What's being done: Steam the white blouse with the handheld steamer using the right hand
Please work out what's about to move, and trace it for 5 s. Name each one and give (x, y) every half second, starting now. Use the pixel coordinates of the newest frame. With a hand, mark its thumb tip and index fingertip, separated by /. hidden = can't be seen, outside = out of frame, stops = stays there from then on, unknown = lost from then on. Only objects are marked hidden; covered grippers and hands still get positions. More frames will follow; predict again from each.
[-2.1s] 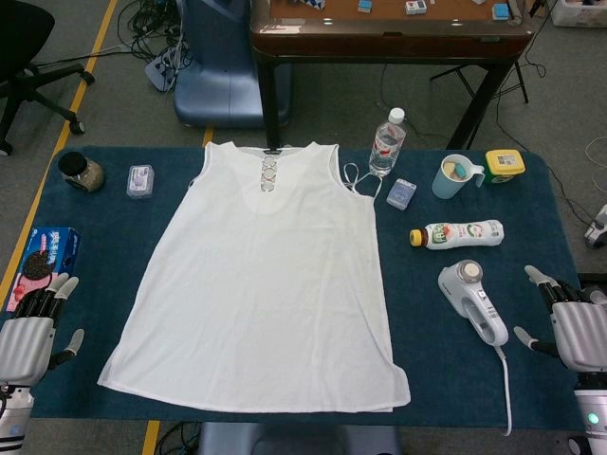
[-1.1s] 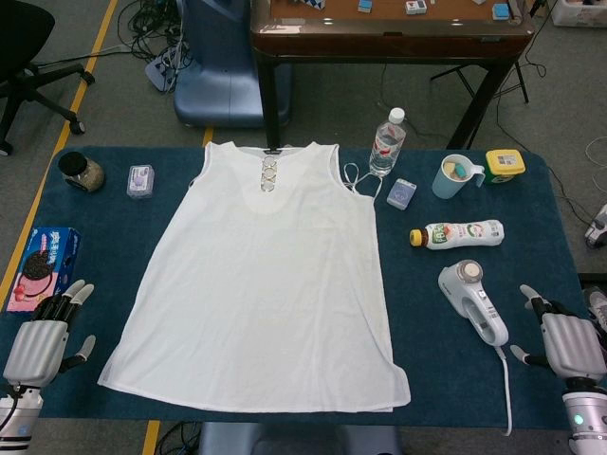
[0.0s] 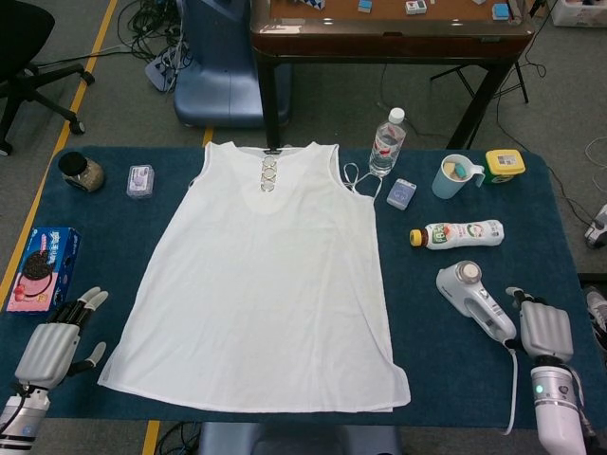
white handheld steamer: (474, 300) (483, 294) (477, 296) (473, 291) (464, 284) (462, 278) (467, 276) (473, 273) (460, 269) (420, 281) (360, 286)
left hand: (103, 343)/(106, 293) (109, 344)/(113, 294) (108, 345)/(112, 295) (110, 347)/(114, 297) (111, 348)/(116, 299) (114, 349)/(120, 302) (115, 351)/(121, 304) stops
right hand: (499, 337)/(507, 290) (511, 321)/(525, 277) (496, 318)/(501, 283) (489, 311)/(496, 286) (479, 304)/(487, 280) (477, 298)/(485, 274) (481, 295)/(490, 273) (487, 293)/(496, 270) (473, 289)/(482, 265) (438, 297)/(441, 269) (377, 299)/(375, 270)

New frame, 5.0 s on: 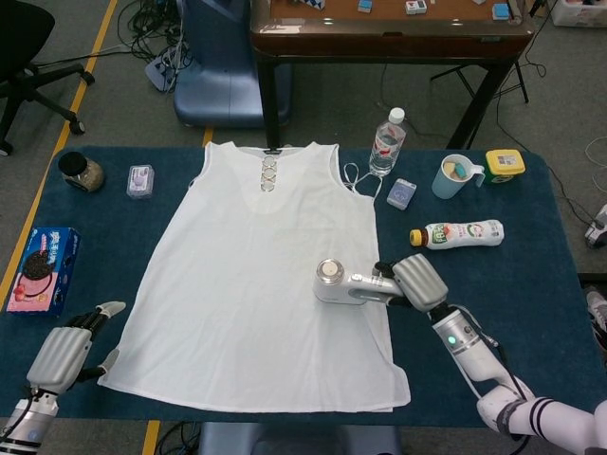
white handheld steamer: (360, 286) (308, 293) (282, 296) (284, 298) (296, 300) (304, 307) (297, 318) (303, 291) (300, 305) (304, 321) (325, 319)
right hand: (377, 299)/(375, 270) (326, 300)/(319, 274) (300, 302)/(292, 278) (303, 304)/(293, 281) (315, 307)/(305, 283) (323, 314)/(315, 289) (317, 323)/(307, 300) (322, 296)/(314, 271) (320, 307)/(310, 285) (326, 322)/(314, 301) (347, 321)/(335, 298)

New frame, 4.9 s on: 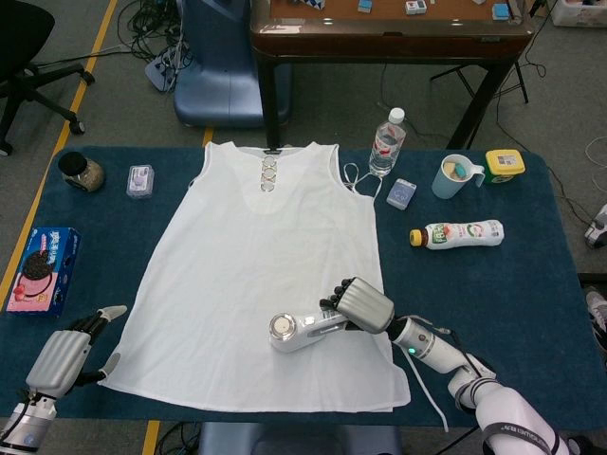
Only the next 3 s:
white handheld steamer: (314, 327) (369, 288) (428, 272) (441, 278) (447, 284) stops
left hand: (119, 354)/(126, 308) (126, 352)/(135, 307) (133, 353)/(142, 308) (132, 353)/(141, 308) (133, 352)/(142, 307) (129, 349)/(138, 304) (118, 338)/(122, 294)
right hand: (336, 327)/(322, 305) (391, 297)/(383, 270) (444, 287)/(444, 260) (457, 294)/(459, 261) (459, 302)/(460, 249) (450, 307)/(457, 253) (458, 305)/(469, 248)

